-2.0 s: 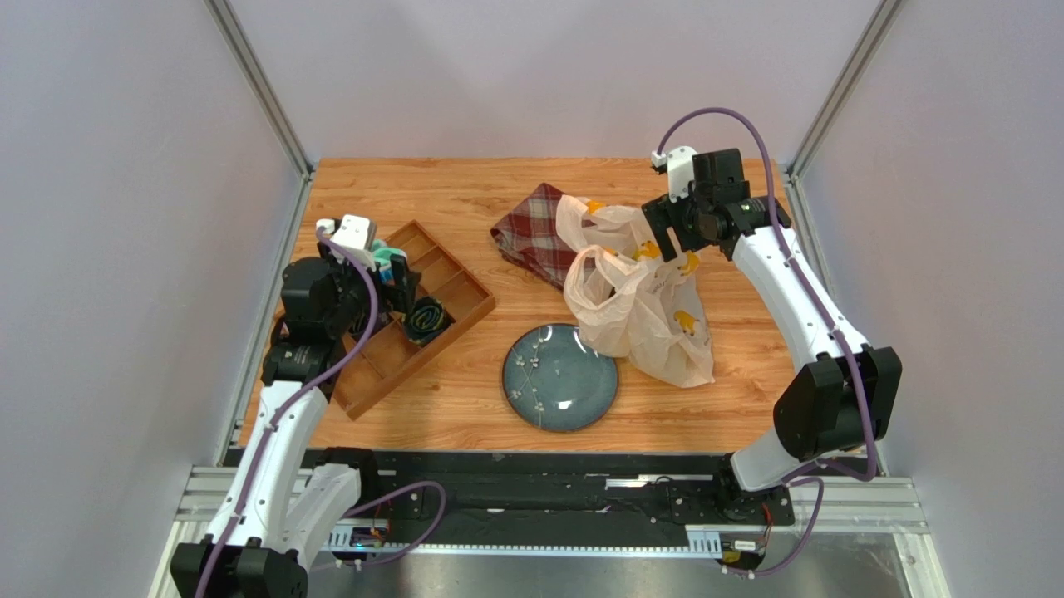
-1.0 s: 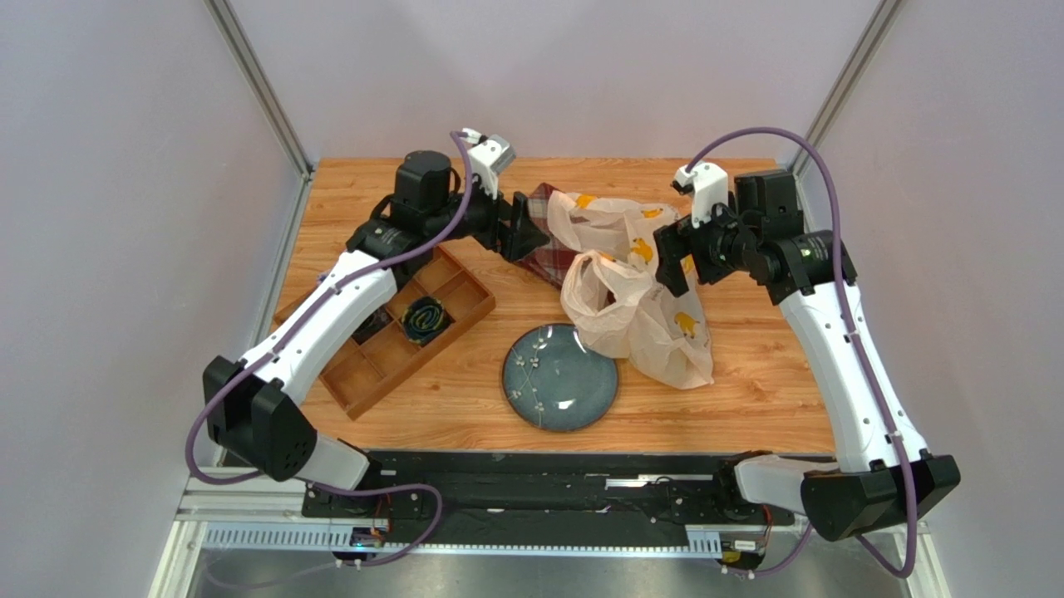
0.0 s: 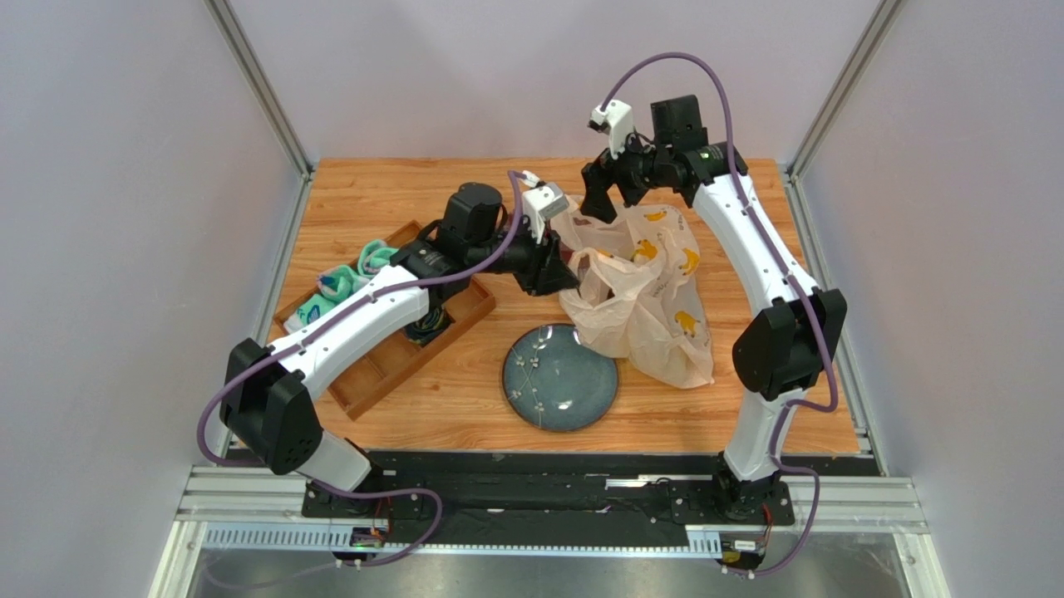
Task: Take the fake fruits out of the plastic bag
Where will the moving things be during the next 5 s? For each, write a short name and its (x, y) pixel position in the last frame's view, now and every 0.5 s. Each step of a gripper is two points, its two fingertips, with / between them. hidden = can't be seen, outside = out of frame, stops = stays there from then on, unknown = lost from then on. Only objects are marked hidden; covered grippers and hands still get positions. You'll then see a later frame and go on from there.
translucent plastic bag: (638, 294) (649, 240) (675, 221) (692, 267) (703, 282) (709, 284) (710, 284) (708, 285) (702, 234) (695, 322) (695, 327)
robot's left gripper: (573, 274)/(579, 282) (599, 212)/(599, 212) (639, 155)/(639, 155) (606, 324)/(607, 328) (562, 252)/(589, 275) (593, 280)/(615, 281) (633, 268)/(649, 268) (630, 295)/(630, 295) (614, 198)/(614, 198) (604, 307)/(611, 314) (568, 297)/(598, 315)
robot's right gripper: (582, 211)/(609, 182) (633, 155)/(633, 155) (804, 119)/(804, 119) (725, 331)/(763, 321) (702, 269)/(731, 254) (705, 306)/(741, 288) (731, 356)/(768, 331) (756, 323)/(756, 323) (796, 205)/(796, 205) (783, 330)/(790, 329) (743, 289)/(786, 274)

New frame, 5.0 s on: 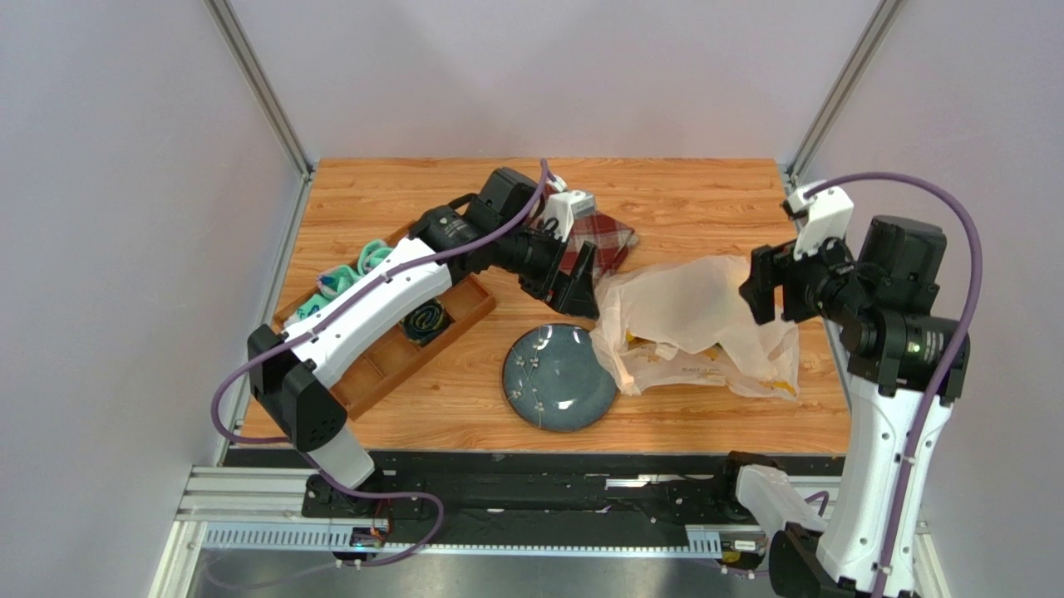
translucent plastic bag: (695, 327) (698, 332) (698, 332) (697, 324) (694, 321) (693, 325) (693, 327) (692, 324) (699, 239) (698, 265) (701, 323)
robot's left gripper: (568, 297)/(598, 315) (592, 340)/(617, 367) (606, 333)/(606, 333) (601, 319)/(601, 319) (597, 307)/(597, 307) (598, 312)/(598, 312) (599, 310)/(599, 310) (596, 298)/(596, 298) (624, 199)/(624, 199) (625, 223)/(625, 223) (617, 327)/(617, 327)
robot's right gripper: (743, 289)/(786, 274) (695, 344)/(703, 335) (677, 368)/(682, 362) (722, 282)/(727, 280) (672, 330)/(703, 302) (714, 347)/(742, 309) (708, 366)/(730, 327) (728, 384)/(732, 378) (782, 193)/(782, 193) (811, 254)/(811, 254) (749, 311)/(791, 286)

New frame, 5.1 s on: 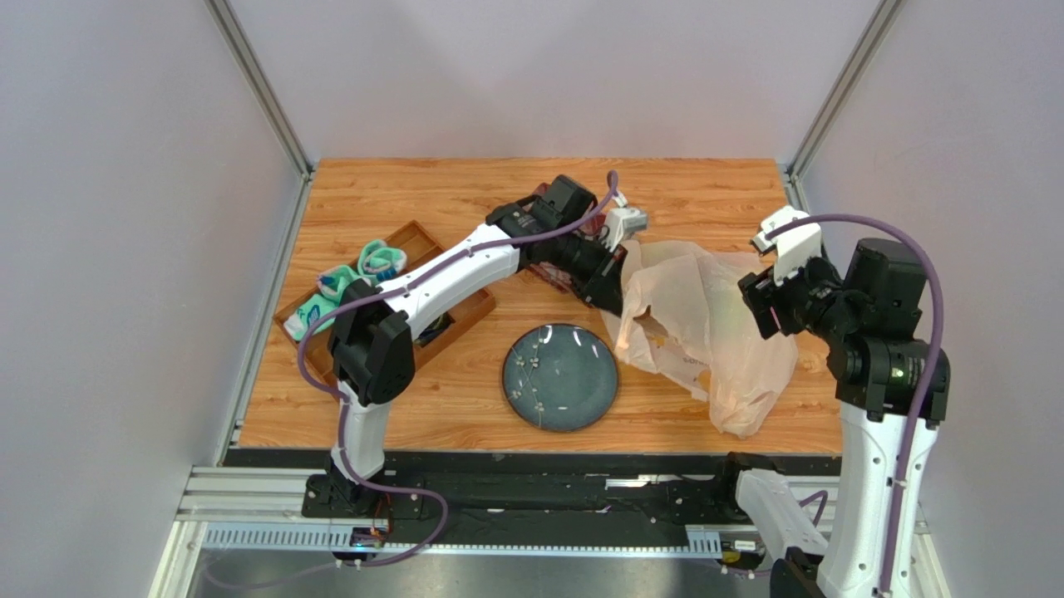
translucent plastic bag: (702, 329) (698, 327) (702, 326) (702, 329) (686, 303) (676, 319) (646, 305) (654, 303) (677, 303) (685, 318) (682, 306)
yellow lemon: hidden hidden hidden hidden hidden (626, 303) (620, 288) (633, 285) (661, 295) (622, 337) (581, 372)
green starfruit: hidden hidden hidden hidden hidden (720, 324) hidden hidden (711, 320) (702, 339) hidden
robot's left gripper: (624, 315)/(624, 315) (627, 293)/(627, 293) (618, 301)/(618, 301) (611, 300)/(611, 300) (603, 311)/(603, 311) (576, 314)/(576, 314) (571, 308)/(571, 308) (574, 307)/(574, 307) (584, 286)/(584, 286) (590, 263)/(590, 263) (580, 253)/(580, 253)
robot's right gripper: (744, 299)/(778, 275) (668, 345)/(673, 340) (652, 316)/(656, 311) (650, 328)/(654, 324) (682, 279)/(705, 271) (619, 300)/(647, 286) (597, 290)/(635, 278) (609, 290)/(637, 279) (651, 291)/(680, 269) (625, 350)/(635, 310) (578, 381)/(576, 346)

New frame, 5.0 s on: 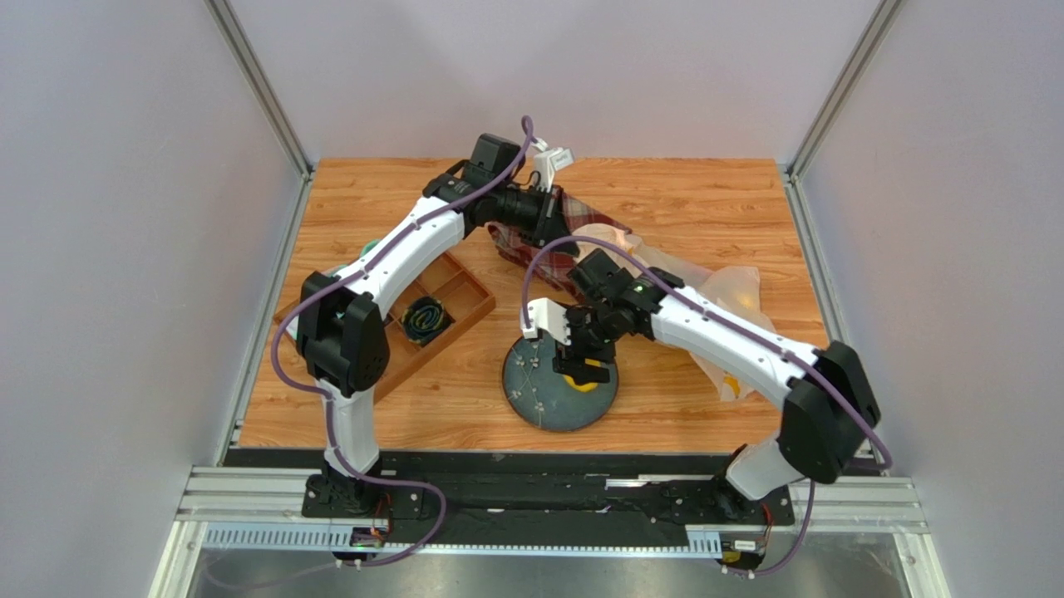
translucent plastic bag: (682, 306) (682, 306) (684, 311) (685, 312) (686, 321) (685, 307) (694, 289) (693, 289) (682, 293) (682, 278) (696, 270)
yellow lemon: (582, 372) (547, 373) stops
dark red apple: hidden hidden hidden hidden hidden (692, 311) (699, 290) (703, 297) (695, 287) (700, 267) (686, 296)
green starfruit: hidden hidden (702, 336) hidden (710, 347) (715, 335) (729, 306) (731, 318) (717, 299) (718, 276) hidden
brown longan bunch: hidden hidden hidden hidden (663, 329) (660, 307) (668, 287) (670, 293) (673, 298) (678, 289) hidden
robot's left gripper: (580, 253)/(580, 253) (583, 253)/(583, 253) (586, 250)/(586, 250) (587, 254)/(587, 254) (591, 269)/(591, 269) (594, 272)/(594, 272) (606, 278)/(606, 278) (606, 284)/(606, 284) (609, 320)/(609, 320) (611, 317)/(611, 317) (627, 284)/(627, 284)
robot's right gripper: (578, 381)/(576, 346) (548, 385)/(545, 341) (618, 333)/(624, 299) (681, 334)/(683, 332) (710, 330)/(711, 328) (723, 303)/(723, 303) (733, 258)/(746, 252) (689, 323)/(722, 314) (674, 288)/(714, 288) (683, 266)/(714, 266) (687, 336)/(717, 329)

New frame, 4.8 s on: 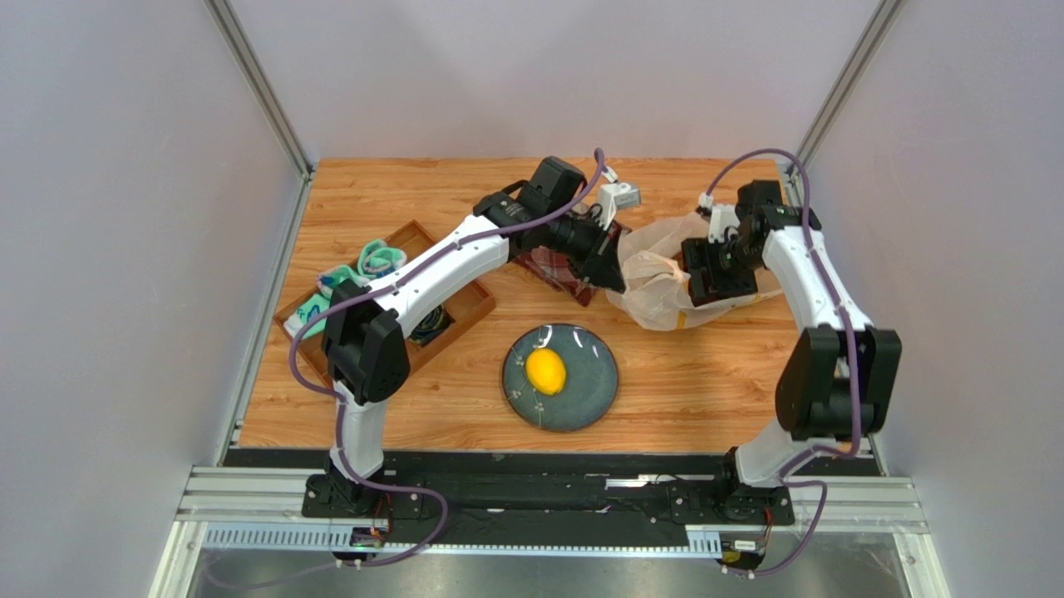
translucent plastic bag: (692, 272) (701, 266) (710, 259) (708, 263) (706, 265) (705, 267) (691, 273) (682, 286) (684, 296) (681, 296) (680, 288)
dark red apple: (707, 282) (659, 313) (611, 343) (575, 325) (574, 334) (575, 342) (576, 346) (577, 346) (575, 348) stops
robot's left gripper: (624, 290)/(624, 290) (619, 288)/(619, 288) (607, 275)/(607, 275) (577, 260)/(577, 260) (581, 262)/(581, 262) (582, 265)/(582, 265) (579, 273)/(579, 273) (589, 293)/(589, 293) (597, 323)/(597, 323) stops
robot's right gripper: (684, 304)/(715, 301) (698, 304)/(732, 285) (618, 369)/(634, 340) (573, 341)/(588, 314) (573, 362)/(589, 333) (572, 364)/(594, 327) (626, 304)/(659, 267) (692, 340)/(695, 338) (699, 324)/(714, 315) (718, 294)/(742, 282) (714, 295)/(732, 284)

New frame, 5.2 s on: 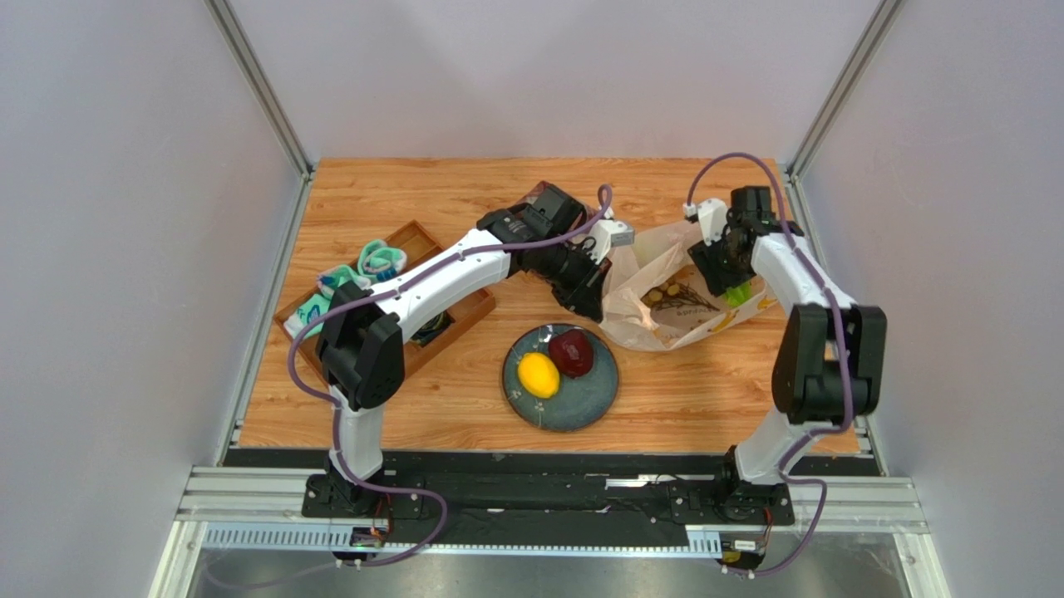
translucent plastic bag: (682, 287) (695, 279) (708, 263) (706, 262) (704, 270) (693, 281) (684, 283) (682, 278) (687, 275) (696, 272) (704, 265)
green starfruit: (735, 291) (720, 329) (650, 375) (615, 369) (580, 374) stops
yellow pear-like fruit: hidden hidden (713, 277) (720, 281) (723, 286) (723, 284) (725, 283) (725, 277) (723, 278) (696, 299) (618, 374)
robot's left gripper: (602, 320)/(602, 320) (611, 301)/(611, 301) (605, 295)/(605, 295) (592, 275)/(592, 275) (592, 275)/(592, 275) (602, 294)/(602, 294) (601, 303)/(601, 303) (605, 311)/(605, 311) (606, 305)/(606, 305) (605, 292)/(605, 292) (596, 271)/(596, 271)
robot's right gripper: (714, 290)/(736, 278) (685, 324)/(706, 303) (625, 383)/(638, 362) (593, 370)/(612, 358) (582, 357)/(618, 342) (686, 265)/(689, 263) (715, 301)/(738, 294) (700, 277)/(736, 270) (702, 287)/(733, 281) (689, 302)/(718, 286) (625, 407)/(629, 371)

